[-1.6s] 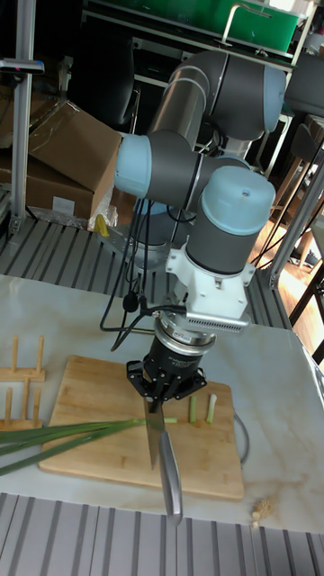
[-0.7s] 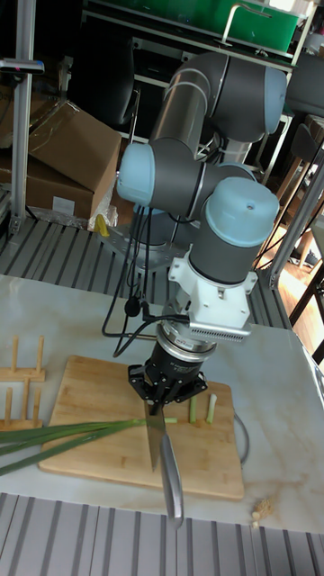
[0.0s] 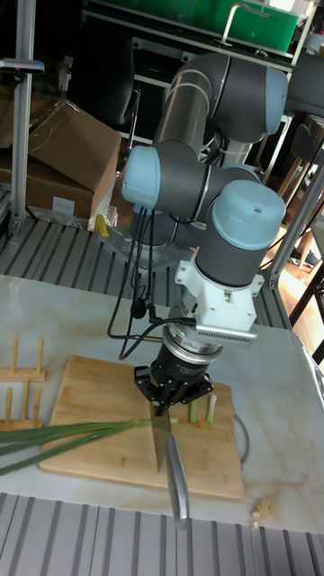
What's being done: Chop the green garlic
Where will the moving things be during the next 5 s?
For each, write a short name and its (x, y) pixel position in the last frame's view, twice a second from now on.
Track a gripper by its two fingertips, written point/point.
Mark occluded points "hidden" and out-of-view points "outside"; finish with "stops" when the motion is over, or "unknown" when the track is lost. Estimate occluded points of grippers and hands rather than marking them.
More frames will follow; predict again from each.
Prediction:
steel kitchen knife: (168, 451) (177, 452) (185, 454) (192, 455) (197, 455) (201, 456) (202, 456) (190, 452) (178, 449) (170, 447) (169, 449)
long leafy green garlic stalk: (72, 436) (76, 437) (81, 437) (84, 437) (88, 438) (90, 438) (91, 438) (91, 438) (91, 438) (90, 437) (90, 435)
pale green garlic piece: (163, 421) (168, 421) (173, 422) (177, 422) (182, 423) (184, 423) stops
black two-finger gripper: (157, 415)/(161, 416) (166, 416)/(169, 417) (174, 418)/(178, 419) (181, 419)/(184, 420) (186, 419)/(190, 420) (191, 420)/(194, 421) (191, 419)/(195, 420) (179, 416)/(183, 417) (167, 413)/(171, 414) (160, 411)/(163, 412) (158, 413)/(162, 414)

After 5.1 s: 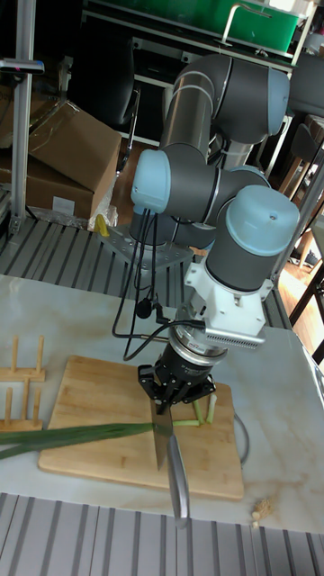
steel kitchen knife: (169, 449) (174, 449) (180, 450) (187, 450) (193, 450) (199, 446) (206, 442) (211, 441) (216, 445) (220, 449) (220, 451)
long leafy green garlic stalk: (90, 435) (93, 435) (96, 436) (100, 436) (104, 436) stops
white-tipped garlic piece: (211, 409) (213, 408) (215, 408) (218, 407) stops
pale green garlic piece: (198, 411) (201, 412) (205, 412) (209, 413) (212, 414) stops
pale green garlic piece: (184, 423) (189, 424) (194, 424) (201, 425) (206, 426) (207, 426) stops
black two-finger gripper: (158, 413)/(162, 414) (164, 413)/(167, 414) (169, 414)/(173, 415) (176, 415)/(180, 416) (182, 415)/(186, 416) (188, 411)/(191, 412) (193, 407)/(197, 408) (198, 406)/(202, 407) (202, 410)/(205, 411) (206, 414)/(209, 415) (206, 416)/(210, 417)

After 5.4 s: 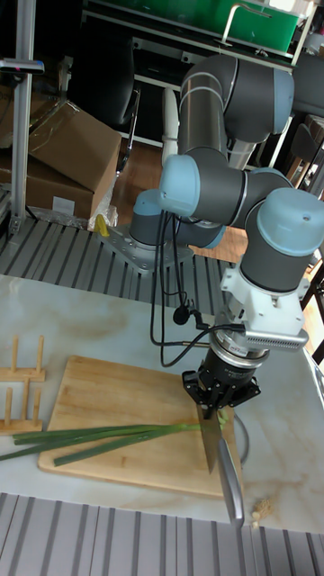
steel kitchen knife: (219, 453) (219, 454) (217, 454) (214, 453) (213, 454) (213, 455) (212, 456) (211, 457) (210, 459) (206, 454) (201, 449)
long leafy green garlic stalk: (105, 439) (104, 439) (104, 439) (103, 439) (102, 439) (103, 439) (103, 439) (102, 439) (102, 439) (98, 438) (93, 437)
black two-finger gripper: (206, 418)/(209, 419) (205, 419)/(209, 420) (203, 419)/(207, 420) (201, 418)/(204, 419) (199, 418)/(203, 419) (199, 419)/(203, 420) (199, 420)/(202, 421) (198, 421)/(202, 422) (198, 422)/(201, 423) (194, 419)/(198, 420) (191, 414)/(194, 415)

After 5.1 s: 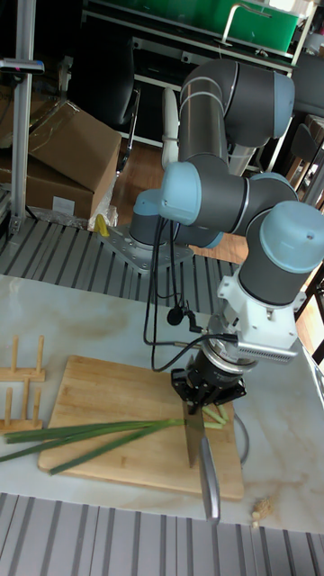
steel kitchen knife: (200, 447) (196, 444) (192, 440) (186, 437) (172, 438) (158, 438) (160, 442) (163, 445) (169, 446) (175, 447) (181, 448)
long leafy green garlic stalk: (92, 437) (90, 437) (87, 437) (85, 437) (85, 437) (85, 437) (86, 438) (88, 438) (93, 437) (99, 437) (105, 437)
pale green garlic piece: (208, 425) (208, 425) (208, 425) (208, 425) (208, 425) (208, 425) (208, 425) (208, 425) (209, 425) (211, 426) (217, 427)
black two-finger gripper: (190, 413)/(193, 414) (185, 409)/(189, 410) (180, 404)/(184, 405) (174, 401)/(178, 402) (161, 402)/(164, 403) (147, 402)/(151, 403) (149, 407)/(152, 408) (152, 409)/(155, 410) (158, 410)/(161, 411) (164, 411)/(168, 412) (171, 413)/(174, 414)

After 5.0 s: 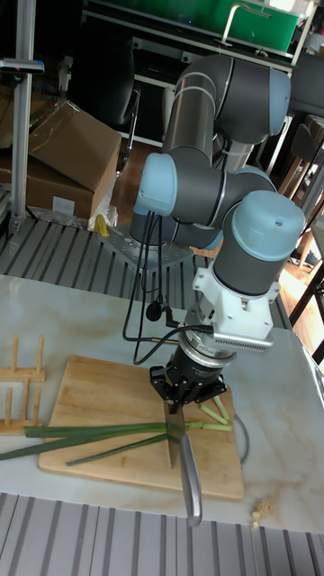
steel kitchen knife: (181, 448) (185, 448) (186, 447) (187, 446) (187, 445) (186, 445) (185, 444) (187, 442) (194, 434) (200, 430) (206, 427)
pale green garlic piece: (217, 427) (221, 428) (222, 428) stops
black two-finger gripper: (171, 413)/(174, 414) (174, 413)/(178, 414) (175, 412)/(179, 413) (176, 410)/(179, 411) (176, 409)/(179, 410) (174, 409)/(178, 410) (172, 408)/(176, 410) (174, 406)/(177, 407) (181, 398)/(185, 399) (188, 395)/(191, 396) (195, 393)/(198, 394)

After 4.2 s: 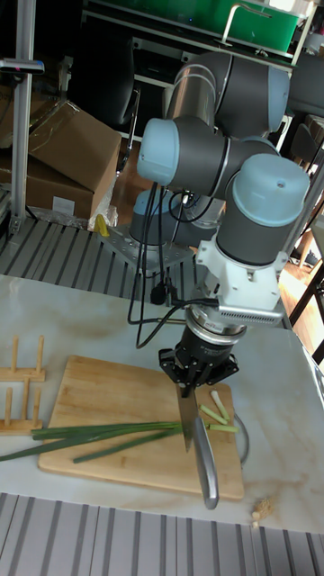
steel kitchen knife: (196, 431) (202, 429) (209, 427) (216, 428) (224, 437) (229, 459) (234, 480) (239, 502) (238, 506) (240, 503) (240, 500)
black two-finger gripper: (183, 396)/(187, 397) (190, 394)/(194, 395) (198, 392)/(201, 393) (204, 394)/(208, 395) (210, 401)/(214, 402) (217, 422)/(221, 423) (224, 442)/(228, 443) (231, 463)/(235, 464) (230, 466)/(234, 467) (231, 464)/(236, 465) (232, 462)/(236, 463)

